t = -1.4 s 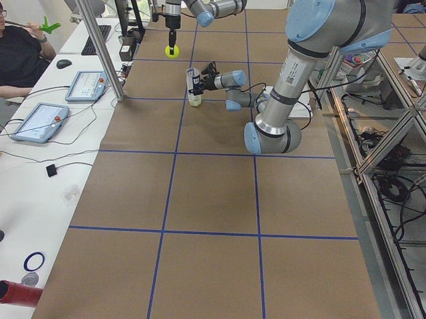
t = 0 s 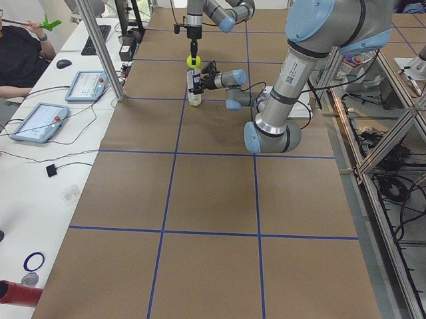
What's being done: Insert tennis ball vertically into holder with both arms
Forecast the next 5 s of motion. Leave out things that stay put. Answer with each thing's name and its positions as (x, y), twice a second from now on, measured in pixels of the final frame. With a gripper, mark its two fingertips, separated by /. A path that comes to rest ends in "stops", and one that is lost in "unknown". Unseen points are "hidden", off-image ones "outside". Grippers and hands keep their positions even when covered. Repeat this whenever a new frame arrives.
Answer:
yellow tennis ball: (194, 62) (195, 63) (196, 64) (195, 73) (194, 83) (194, 86) (194, 86) (194, 86) (194, 86) (194, 86) hidden
robot's left gripper: (190, 91)/(196, 82) (190, 91)/(197, 82) (190, 91)/(197, 83) (190, 91)/(197, 83) (190, 91)/(197, 82) (190, 90)/(197, 81) (191, 91)/(199, 82) (195, 93)/(202, 85) (206, 103)/(214, 95) (204, 113)/(212, 104) (185, 125)/(192, 112)
robot's right gripper: (193, 65)/(193, 62) (196, 67)/(196, 64) (196, 69)/(195, 65) (195, 68)/(195, 63) (195, 67)/(195, 62) (192, 64)/(192, 59) (185, 55)/(186, 51) (178, 40)/(179, 38) (172, 27)/(175, 26) (169, 16)/(170, 14) (177, 15)/(175, 9)

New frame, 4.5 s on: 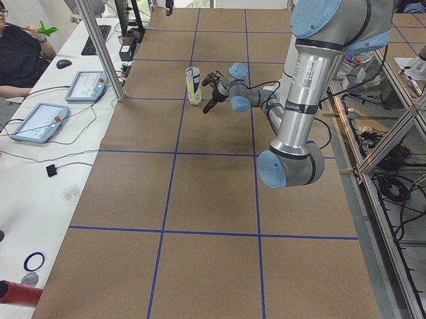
robot's left gripper: (204, 112)/(213, 103) (186, 124)/(193, 111) (167, 142)/(177, 128) (160, 175)/(168, 156) (168, 193)/(172, 172) (171, 220)/(174, 198) (177, 227)/(181, 204) stops
robot's right gripper: (168, 16)/(170, 15) (176, 15)/(174, 10) (189, 15)/(186, 9) (195, 16)/(192, 10) (200, 15)/(198, 9) (207, 10)/(206, 5) (212, 8)/(212, 3) (215, 6)/(215, 2) (214, 1)/outside stops

